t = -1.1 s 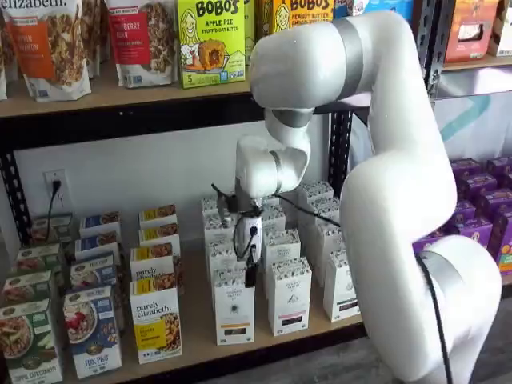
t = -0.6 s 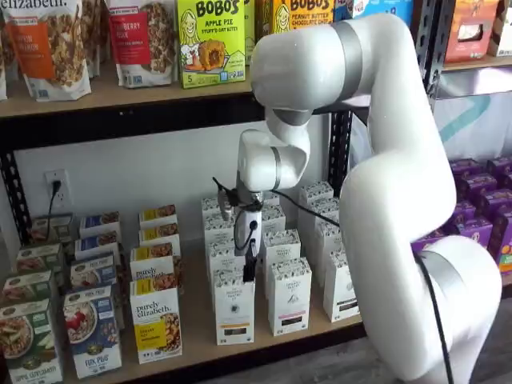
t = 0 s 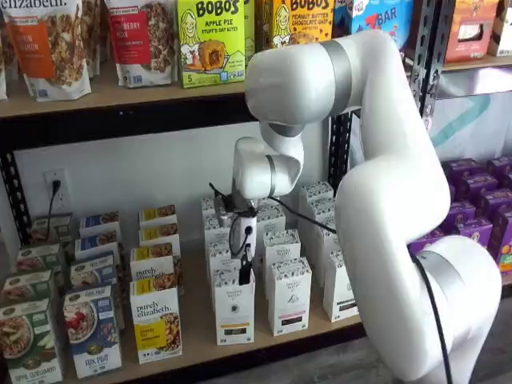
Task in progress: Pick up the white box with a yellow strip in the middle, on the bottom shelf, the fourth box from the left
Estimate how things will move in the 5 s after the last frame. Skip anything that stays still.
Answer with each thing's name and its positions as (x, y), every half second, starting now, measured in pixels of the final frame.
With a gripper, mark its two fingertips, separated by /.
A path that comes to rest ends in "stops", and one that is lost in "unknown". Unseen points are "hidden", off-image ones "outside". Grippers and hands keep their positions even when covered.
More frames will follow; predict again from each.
gripper: (244, 280)/(237, 257) (243, 282)/(236, 259) (243, 283)/(236, 260) (241, 287)/(234, 265) (241, 291)/(235, 269) (241, 296)/(235, 274) (237, 298)/(231, 280) (235, 300)/(230, 283) (234, 298)/(231, 285) (238, 297)/(234, 284) (242, 300)/(238, 287)

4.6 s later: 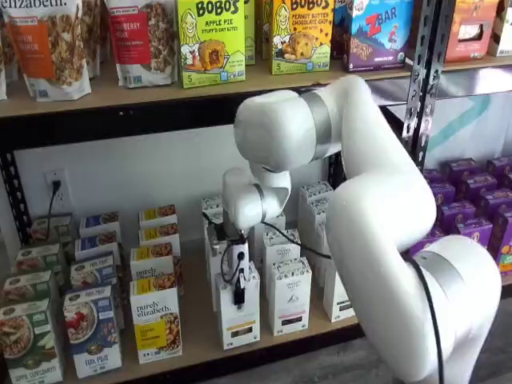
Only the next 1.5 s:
white box with yellow strip: (238, 307) (243, 313) (248, 317) (254, 319)
gripper: (239, 297)/(235, 284) (243, 302)/(239, 289) (249, 310)/(245, 296) (256, 308)/(251, 293)

